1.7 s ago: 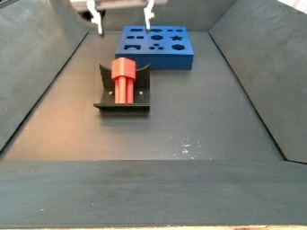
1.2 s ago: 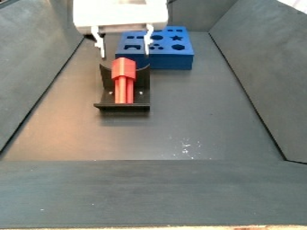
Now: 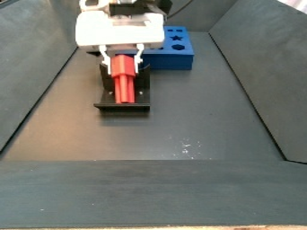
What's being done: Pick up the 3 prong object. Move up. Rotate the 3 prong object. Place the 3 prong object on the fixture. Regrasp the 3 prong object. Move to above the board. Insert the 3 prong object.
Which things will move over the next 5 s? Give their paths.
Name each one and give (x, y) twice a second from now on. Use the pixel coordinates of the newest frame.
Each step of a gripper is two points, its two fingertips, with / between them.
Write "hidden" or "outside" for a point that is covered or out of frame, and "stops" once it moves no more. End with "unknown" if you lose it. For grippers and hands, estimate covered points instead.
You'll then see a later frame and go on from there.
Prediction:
red three-prong peg: (123, 78) (115, 53) (108, 27) (102, 8) (99, 2) hidden hidden hidden hidden hidden hidden
gripper: (117, 75)/(133, 74) (108, 48)/(126, 49) (100, 21)/(119, 23) outside outside outside outside outside outside outside outside

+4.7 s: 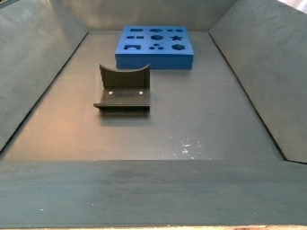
red three-prong peg: hidden hidden hidden (169, 1) (165, 4) (163, 8) (161, 15) (159, 22) (156, 28) stops
gripper: outside outside outside outside outside outside/(168, 3) (161, 7)/(169, 11) (159, 15)/(166, 19) (155, 21)/(161, 25) stops

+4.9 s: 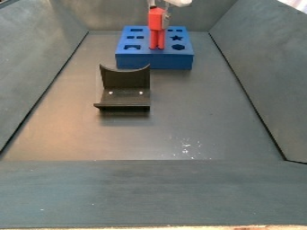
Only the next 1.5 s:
red three-prong peg: (157, 28) (157, 30) (157, 32) (156, 34)
gripper: (154, 21)/(162, 26) (154, 22)/(162, 26) (153, 23)/(161, 27) (151, 29)/(164, 38)

